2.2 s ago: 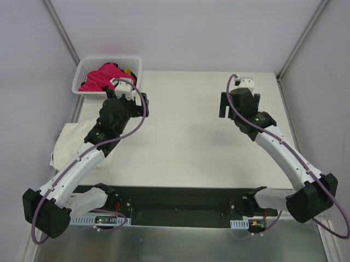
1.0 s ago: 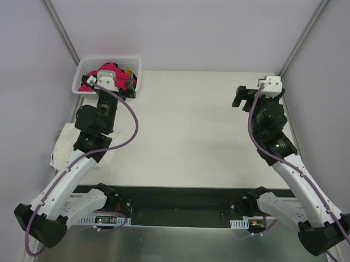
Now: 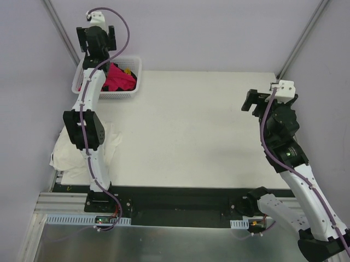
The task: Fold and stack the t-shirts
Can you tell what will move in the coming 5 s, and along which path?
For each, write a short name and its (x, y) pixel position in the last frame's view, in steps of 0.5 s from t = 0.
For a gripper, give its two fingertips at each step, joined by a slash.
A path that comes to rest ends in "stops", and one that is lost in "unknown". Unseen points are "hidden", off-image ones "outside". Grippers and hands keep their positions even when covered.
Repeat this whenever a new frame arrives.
red t-shirt: (107, 78) (107, 78) (107, 78) (107, 78) (108, 78) (108, 77) (107, 72) (127, 47) (135, 63) (140, 108) (143, 118)
robot's left gripper: (86, 40)/(107, 39) (98, 68)/(116, 64) (100, 79)/(116, 75) (100, 85)/(116, 81) (104, 83)/(113, 80) (108, 78)/(108, 78) (105, 68)/(105, 68) (118, 23)/(119, 23) (113, 9)/(137, 12) (144, 25)/(163, 30) (132, 60)/(152, 61)
robot's right gripper: (249, 92)/(274, 95) (244, 98)/(267, 100) (244, 100)/(267, 103) (243, 102)/(266, 104) (240, 102)/(263, 104) (235, 103)/(256, 104) (229, 103)/(249, 105) (222, 105)/(241, 107) (223, 105)/(242, 107) (220, 105)/(238, 107) (200, 115)/(215, 115)

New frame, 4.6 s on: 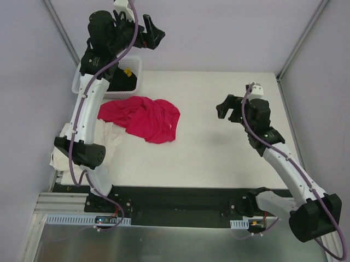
red t-shirt: (143, 118) (143, 118) (143, 118) (143, 118) (143, 118) (173, 121) (210, 125) (206, 126) (192, 125) (183, 118) (177, 113)
robot's left gripper: (143, 27)/(163, 31) (131, 68)/(151, 69) (117, 62)/(140, 62) (114, 67)/(137, 68) (112, 66)/(135, 66) (113, 67)/(136, 68) (119, 69)/(141, 70) (145, 84)/(163, 87) (164, 102)/(180, 107) (161, 103)/(178, 108) (166, 106)/(182, 111)
robot's right gripper: (218, 106)/(235, 108) (189, 120)/(203, 119) (170, 136)/(184, 133) (165, 141)/(178, 138) (168, 136)/(168, 136) (223, 121)/(223, 121) (267, 112)/(267, 112) (240, 111)/(240, 111) (197, 100)/(197, 100) (194, 76)/(194, 76) (206, 69)/(206, 69)

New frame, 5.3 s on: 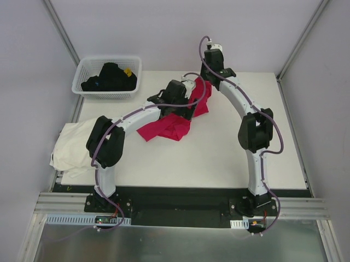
red t-shirt: (178, 114) (180, 112) (180, 112) (180, 112) (180, 112) (180, 112) (180, 112) (181, 112) (182, 112) (181, 109) (176, 106)
robot's left gripper: (178, 107)/(193, 115) (189, 115)/(202, 126) (190, 111)/(202, 122) (190, 111)/(202, 122) (190, 110)/(202, 121) (192, 110)/(198, 116) (192, 110)/(197, 114) (193, 112)/(193, 112) (193, 107)/(193, 108) (195, 76)/(195, 76) (185, 39)/(185, 39)
robot's right gripper: (205, 75)/(205, 75) (211, 75)/(211, 75) (214, 77)/(214, 77) (214, 78)/(214, 78) (215, 78)/(215, 78) (215, 79)/(215, 79) (216, 79)/(216, 79) (217, 80)/(217, 80) (211, 78)/(224, 81) (211, 81)/(227, 86) (219, 95)/(235, 101)

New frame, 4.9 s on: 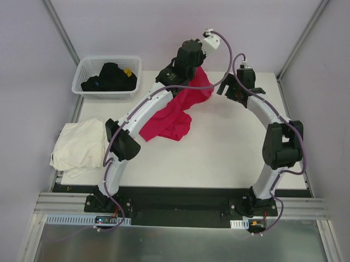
red t-shirt: (177, 106) (172, 103) (173, 104) (173, 104) (173, 104) (175, 103) (189, 105) (188, 108) (188, 111) stops
robot's left gripper: (190, 49)/(190, 49) (180, 33)/(180, 33) (180, 35)/(180, 36) (179, 36)/(179, 36) (178, 39)/(178, 39) (174, 40)/(174, 41) (174, 43)/(174, 43) (173, 45)/(174, 45) (173, 45)/(174, 45) (172, 47)/(172, 47) (172, 47)/(172, 47)
robot's right gripper: (219, 92)/(234, 98) (182, 115)/(198, 115) (155, 127)/(170, 124) (138, 139)/(151, 134) (131, 136)/(144, 132) (140, 129)/(153, 127) (173, 132)/(186, 133) (180, 136)/(186, 137) (184, 141)/(190, 142) (187, 143)/(192, 144) (188, 144)/(193, 144)

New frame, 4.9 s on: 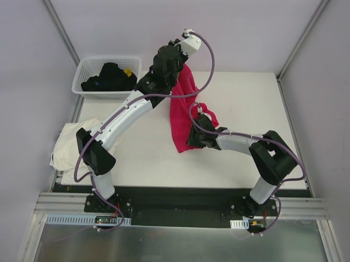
red t-shirt: (188, 112) (189, 114) (189, 115) (189, 115) (189, 115) (189, 115) (190, 115) (191, 116) (194, 113) (196, 106) (196, 98)
robot's left gripper: (172, 47)/(172, 48) (172, 47)/(172, 47) (172, 47)/(172, 47) (173, 49)/(173, 49) (173, 49)/(173, 49) (173, 50)/(174, 50) (174, 50)/(174, 50) (174, 50)/(174, 50) (170, 58)/(170, 58) (154, 73)/(155, 74) (136, 58)/(137, 58)
robot's right gripper: (188, 144)/(192, 144) (196, 148)/(202, 148) (194, 154)/(201, 154) (192, 154)/(199, 154) (192, 152)/(199, 152) (193, 150)/(198, 150) (195, 150)/(195, 150) (198, 151)/(198, 151) (222, 138)/(222, 138) (238, 120)/(238, 120) (247, 81)/(247, 81)

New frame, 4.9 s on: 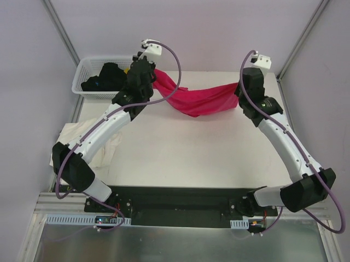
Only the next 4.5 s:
red t-shirt: (196, 98) (200, 96) (193, 87) (186, 82) (184, 78) (183, 86) (186, 81) (188, 79) (187, 96) (185, 112)
robot's left gripper: (137, 60)/(138, 60) (130, 50)/(131, 50) (112, 34)/(113, 34) (93, 22)/(94, 22) outside outside (132, 5)/(133, 5) outside (103, 6)/(104, 6) (57, 17)/(58, 17)
robot's right gripper: (245, 85)/(245, 85) (257, 63)/(257, 63) (276, 52)/(276, 52) (290, 35)/(290, 35) (321, 6)/(321, 6) (323, 9)/(323, 9) (256, 11)/(256, 11) (259, 12)/(259, 12) (295, 18)/(295, 18) (305, 30)/(305, 30)

